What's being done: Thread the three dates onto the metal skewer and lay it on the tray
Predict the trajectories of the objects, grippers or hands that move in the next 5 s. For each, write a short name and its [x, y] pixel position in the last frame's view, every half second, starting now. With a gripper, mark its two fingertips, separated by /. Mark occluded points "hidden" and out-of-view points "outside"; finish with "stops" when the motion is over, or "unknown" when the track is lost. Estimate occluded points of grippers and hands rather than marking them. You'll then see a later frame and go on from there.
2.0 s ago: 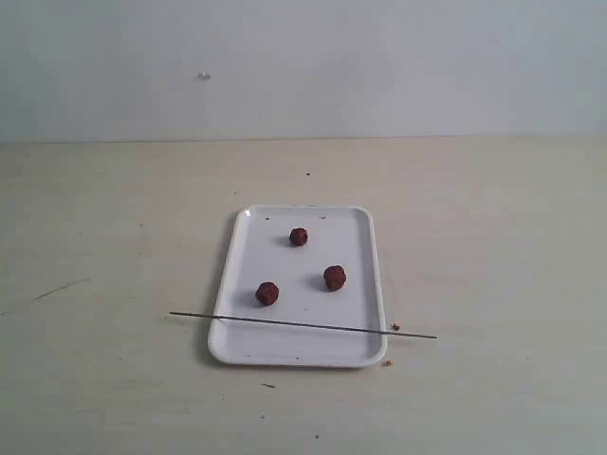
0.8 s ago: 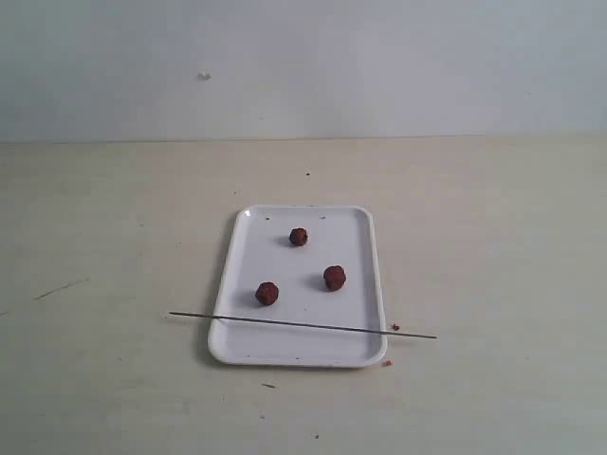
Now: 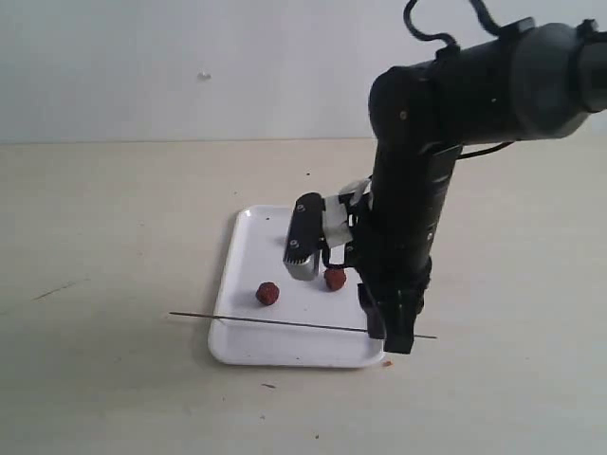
thin metal skewer: [303, 325] [303, 325] [303, 325] [304, 320] [310, 305] [357, 265] [439, 234] [512, 216] [509, 204] [507, 189] [482, 154]
robot's left gripper: outside outside outside outside outside outside outside outside outside outside [22, 201]/[23, 201]
robot's right gripper: [378, 338]/[377, 315] [348, 344]/[349, 316] [341, 351]/[344, 325] [340, 336]/[341, 334] [346, 325]/[346, 323] [388, 286]/[389, 284] [462, 274]/[463, 272] [535, 266]/[537, 265] [527, 252]/[529, 251] [519, 234]/[521, 233] [492, 192]/[494, 192]

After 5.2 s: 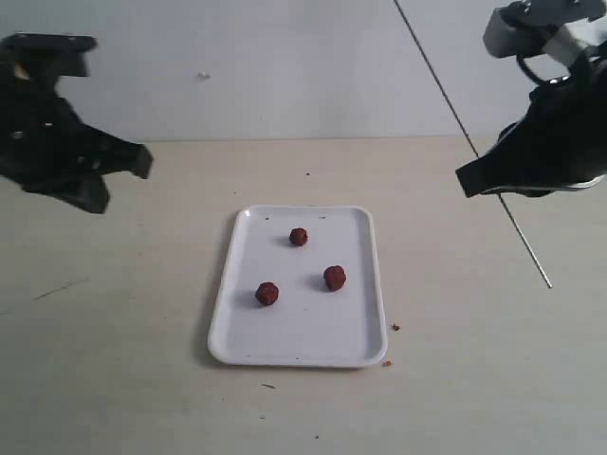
thin metal skewer: [470, 139] [465, 185] [460, 231] [457, 231] [456, 230] [456, 230] [456, 230] [449, 223] [410, 218] [340, 232] [338, 227]
dark red date: [267, 294] [267, 294] [267, 294] [267, 294] [269, 295] [272, 296] [271, 295] [267, 242] [265, 141] [272, 87] [288, 94]
robot's left gripper: [105, 209]/[111, 210] [230, 238]/[273, 259] [245, 268]/[285, 290] [256, 292]/[295, 315] [260, 295]/[290, 313] [264, 297]/[287, 311] [265, 296]/[287, 309] [264, 272]/[281, 281] [241, 123]/[258, 115] [268, 89]/[284, 79] [285, 96]/[301, 87]
robot's right gripper: [474, 188]/[476, 187] [477, 261]/[478, 261] [466, 258]/[468, 258] [464, 258]/[465, 257] [462, 257]/[464, 257] [462, 257]/[464, 257] [462, 257]/[464, 257] [462, 256]/[463, 256] [395, 253]/[396, 253] [341, 263]/[342, 263] [338, 259]/[339, 259]

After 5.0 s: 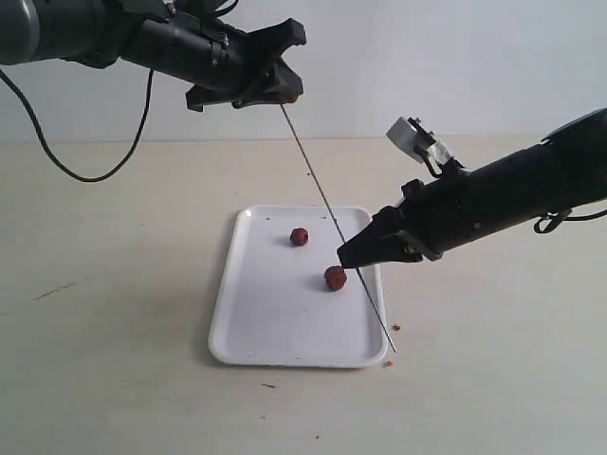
thin metal skewer: [338, 227] [340, 225] [343, 222] [345, 206] [345, 179] [344, 138] [391, 143] [437, 147] [436, 148] [432, 151] [432, 151]
dark red date: [288, 94] [285, 94] [283, 94] [301, 100] [325, 110] [341, 121] [386, 125] [431, 129] [431, 131] [426, 134] [426, 134]
robot's left gripper: [285, 96]/[301, 87] [281, 98]/[297, 90] [277, 97]/[294, 89] [295, 99]/[312, 90] [325, 116]/[342, 109] [336, 123]/[359, 117] [324, 123]/[371, 115] [271, 157]/[303, 189] [302, 231]/[324, 276] [318, 235]/[352, 272] [322, 257]/[358, 293]
robot's right gripper: [338, 259]/[339, 259] [341, 259]/[342, 259] [343, 255]/[344, 255] [342, 242]/[343, 242] [339, 201]/[340, 201] [340, 181]/[341, 181] [357, 184]/[358, 184] [433, 181]/[435, 181] [434, 182]/[435, 182] [427, 185]/[429, 185] [427, 185]/[429, 185]

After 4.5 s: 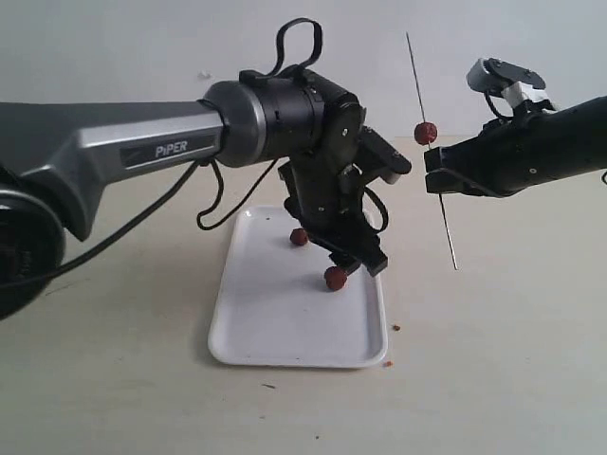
thin metal skewer: [432, 151] [432, 151] [432, 151] [432, 151] [432, 151] [432, 151] [426, 163] [400, 208] [383, 215] [379, 219] [384, 221]
dark red date: [426, 134] [426, 134] [426, 134] [426, 134] [426, 134] [426, 134] [419, 145] [390, 186] [371, 192] [367, 196] [373, 199]
dark red date: [335, 278] [335, 278] [335, 278] [335, 278] [335, 278] [335, 266] [334, 195] [326, 111] [324, 102] [324, 97] [326, 97]
robot's left gripper: [318, 235]/[352, 272] [322, 257]/[358, 293] [323, 265]/[354, 296] [324, 273]/[349, 300] [328, 277]/[345, 295] [329, 275]/[347, 292] [329, 198]/[352, 203] [321, 104]/[341, 92] [315, 84]/[334, 71] [316, 102]/[335, 90] [317, 102]/[336, 89]
robot's right gripper: [427, 185]/[429, 185] [427, 185]/[429, 185] [427, 185]/[429, 185] [427, 185]/[429, 185] [427, 185]/[429, 185] [427, 185]/[429, 185] [426, 187]/[427, 187] [399, 244]/[401, 244] [377, 246]/[378, 246] [373, 247]/[374, 247] [381, 250]/[382, 250]

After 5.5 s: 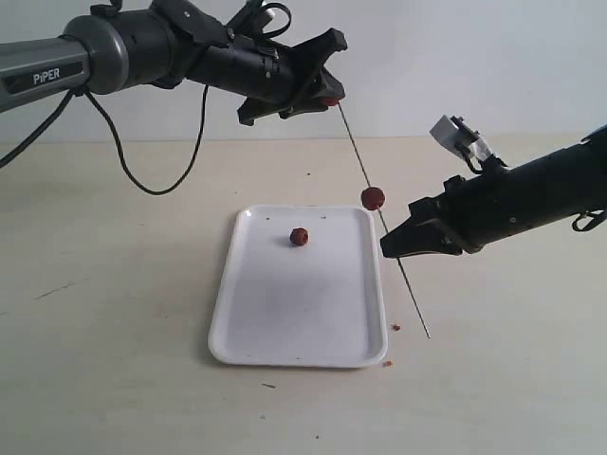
thin metal skewer: [383, 219] [383, 216] [381, 186] [379, 148] [381, 140] [393, 145] [417, 156] [434, 164] stops
dark red date: [373, 198] [372, 193] [374, 165] [376, 138] [380, 140] [392, 149] [415, 158] [432, 164] stops
dark red date: [330, 98] [340, 100] [359, 107] [372, 114] [374, 117] [383, 122] [407, 134] [424, 143] stops
robot's left gripper: [323, 103]/[342, 90] [324, 103]/[343, 90] [352, 113]/[372, 101] [363, 123]/[384, 113] [356, 132]/[394, 116] [347, 115]/[386, 101] [297, 175]/[333, 188] [308, 219]/[306, 259] [302, 206]/[294, 244] [307, 210]/[295, 248] [306, 217]/[295, 255]
robot's right gripper: [380, 249]/[381, 249] [380, 249]/[381, 249] [376, 216]/[377, 217] [377, 179]/[378, 179] [379, 173]/[379, 173] [388, 176]/[389, 176] [429, 184]/[430, 184] [432, 193]/[433, 193] stops

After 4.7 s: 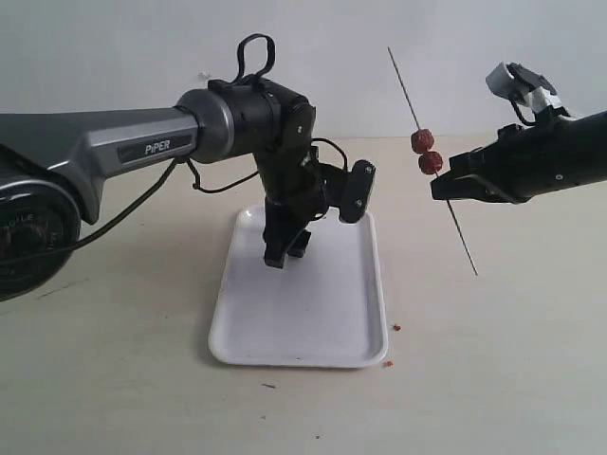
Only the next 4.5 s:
thin metal skewer: [432, 161] [432, 160] [433, 160] [434, 160] [437, 168] [448, 214] [425, 234] [410, 227] [406, 217] [406, 219]
dark red date: [431, 162] [431, 162] [431, 162] [432, 161] [434, 170] [444, 211] [420, 231] [405, 224] [402, 215] [402, 218]
dark red date: [422, 141] [422, 140] [423, 140] [424, 140] [427, 148] [438, 191] [412, 209] [397, 201] [394, 191] [393, 194]
dark red date: hidden hidden hidden hidden hidden [368, 125] [369, 90] [359, 73] [353, 78] [356, 83]
robot's left gripper: [306, 219]/[295, 257] [306, 221]/[295, 258] [304, 229]/[296, 254] [302, 235]/[296, 253] [301, 222]/[302, 240] [356, 134]/[375, 138] [365, 81]/[382, 67] [346, 74]/[362, 60] [349, 81]/[365, 67] [349, 87]/[365, 74]
robot's right gripper: [431, 191]/[432, 191] [431, 191]/[432, 191] [431, 191]/[432, 191] [431, 190]/[432, 190] [436, 188]/[437, 188] [445, 234]/[447, 234] [421, 276]/[422, 276] [406, 252]/[407, 252] [401, 246]/[402, 246] [401, 248]/[402, 248]

